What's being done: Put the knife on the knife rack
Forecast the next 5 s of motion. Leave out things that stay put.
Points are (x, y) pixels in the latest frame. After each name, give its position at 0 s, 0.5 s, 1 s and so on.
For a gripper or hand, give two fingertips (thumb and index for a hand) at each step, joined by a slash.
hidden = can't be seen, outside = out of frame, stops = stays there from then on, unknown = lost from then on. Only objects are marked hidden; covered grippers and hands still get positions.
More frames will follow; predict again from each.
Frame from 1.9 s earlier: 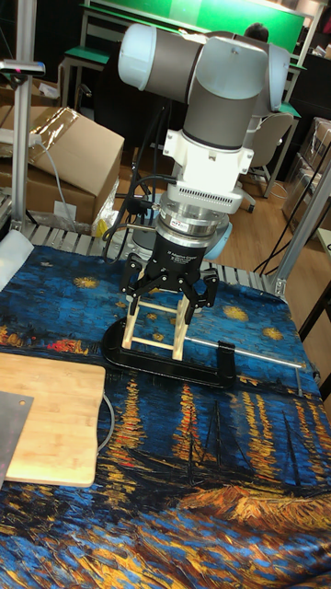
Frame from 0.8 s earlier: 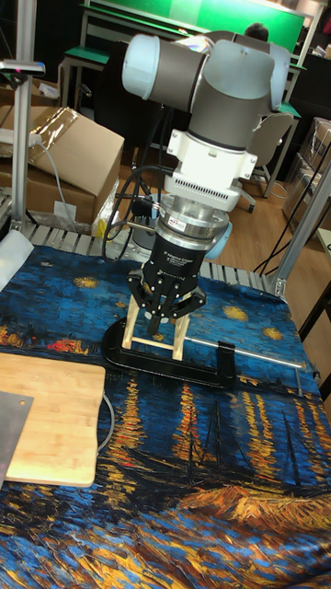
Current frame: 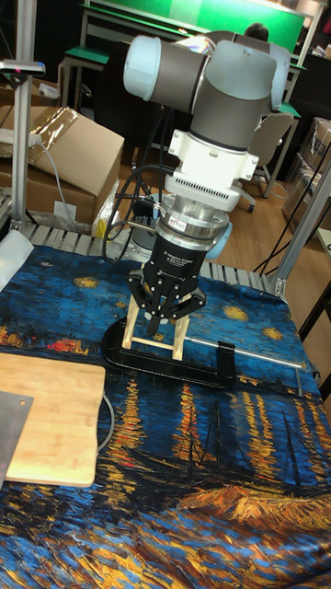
black two-finger gripper: (149, 334)/(155, 335) (150, 335)/(155, 336) (150, 337)/(155, 338) (150, 337)/(155, 338) (146, 336)/(151, 337) (138, 332)/(143, 334) (130, 329)/(134, 331) (112, 350)/(121, 352) (89, 376)/(104, 379) (76, 393)/(95, 396) (62, 412)/(84, 416)

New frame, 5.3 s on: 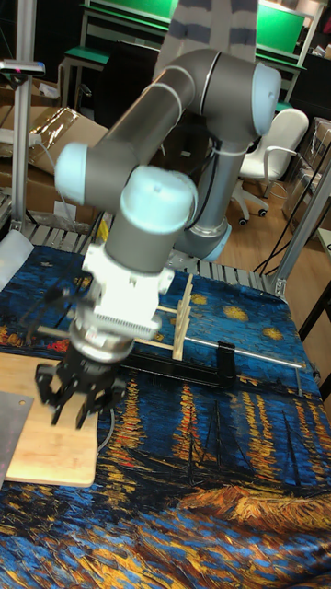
black two-finger gripper: (54, 424)/(78, 428) (48, 435)/(72, 440) (39, 452)/(65, 456) (30, 464)/(57, 469) (21, 474)/(49, 479) (12, 484)/(42, 490) (5, 488)/(34, 494) (1, 490)/(24, 498) (0, 490)/(14, 500) (0, 488)/(7, 499) (0, 486)/(0, 499)

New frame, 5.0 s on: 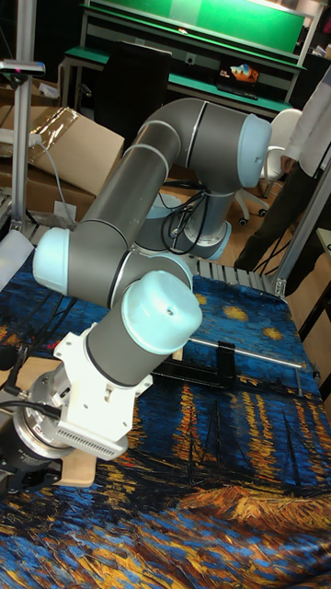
black two-finger gripper: (0, 486)/(0, 499) (0, 486)/(0, 500) (0, 485)/(0, 500) (0, 483)/(2, 499) (0, 481)/(2, 498) (0, 478)/(0, 497) (0, 477)/(0, 496) (0, 476)/(0, 496) (0, 475)/(0, 495) (0, 473)/(0, 494) (0, 472)/(0, 493)

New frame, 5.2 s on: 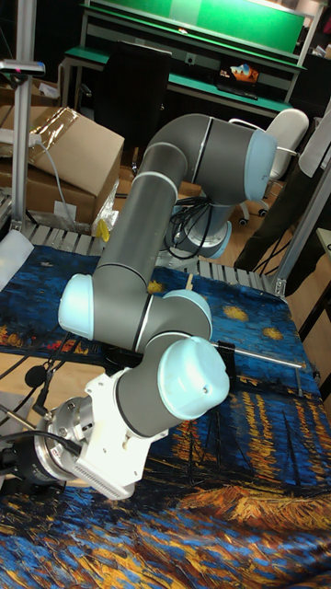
steel cleaver knife: (7, 437) (7, 437) (7, 437) (7, 437) (7, 437) (7, 437) (7, 436) (6, 429) hidden hidden hidden
black two-finger gripper: (0, 471)/(0, 493) (0, 470)/(0, 492) (0, 470)/(0, 492) (0, 471)/(0, 493) (0, 472)/(0, 493) (0, 479)/(0, 493) (0, 484)/(0, 491) (0, 479)/(0, 483) (0, 468)/(0, 472) (0, 458)/(0, 462) (0, 449)/(0, 452)

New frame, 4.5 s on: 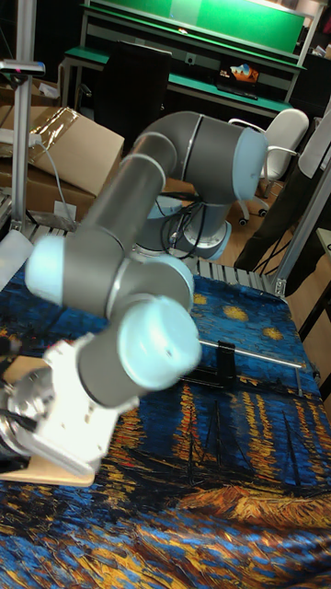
steel cleaver knife: hidden hidden hidden hidden hidden hidden (61, 424) (96, 412) (131, 401) (150, 403) (158, 415)
wooden peg knife rack: (158, 318) (158, 318) (158, 318) (158, 318) (163, 324) (169, 332) (173, 349) (174, 380) (175, 412) (175, 425) (175, 425)
black C-clamp: (191, 360) (191, 360) (191, 360) (191, 360) (196, 365) (202, 372) (208, 382) (215, 399) (221, 415) (223, 422) (223, 422)
black two-finger gripper: (0, 458)/(0, 462) (0, 449)/(0, 452) (0, 449)/(0, 452) (0, 452)/(0, 454) (15, 440)/(18, 442) (34, 425)/(40, 427) (59, 411)/(67, 412) (94, 399)/(102, 400) (129, 387)/(137, 388) (148, 389)/(155, 390) (157, 401)/(164, 402)
human hand: outside (280, 362)/(269, 351) (273, 362)/(259, 350) (260, 362)/(242, 349) (262, 363)/(243, 351) (268, 365)/(249, 353) (262, 363)/(242, 354) (236, 357)/(219, 354) (210, 350)/(195, 354) (200, 349)/(186, 355) (201, 351)/(187, 356)

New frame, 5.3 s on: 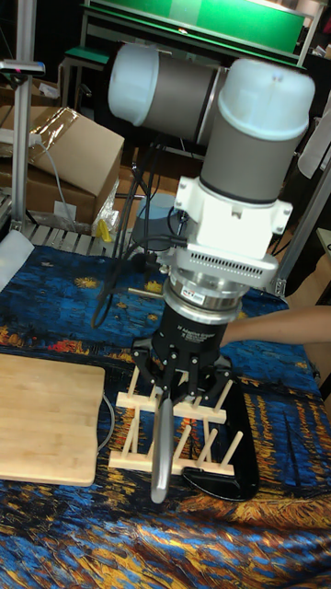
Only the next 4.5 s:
steel cleaver knife: (162, 422) (158, 430) (154, 439) (152, 445) (150, 452) (149, 457) (148, 462) (148, 470) (150, 482) (151, 493)
black two-finger gripper: (162, 408)/(169, 409) (158, 417)/(164, 418) (153, 426)/(159, 427) (151, 433)/(157, 434) (149, 440)/(155, 441) (148, 445)/(153, 446) (147, 451)/(153, 452) (147, 456)/(155, 457) (150, 460)/(162, 461) (153, 463)/(168, 465)

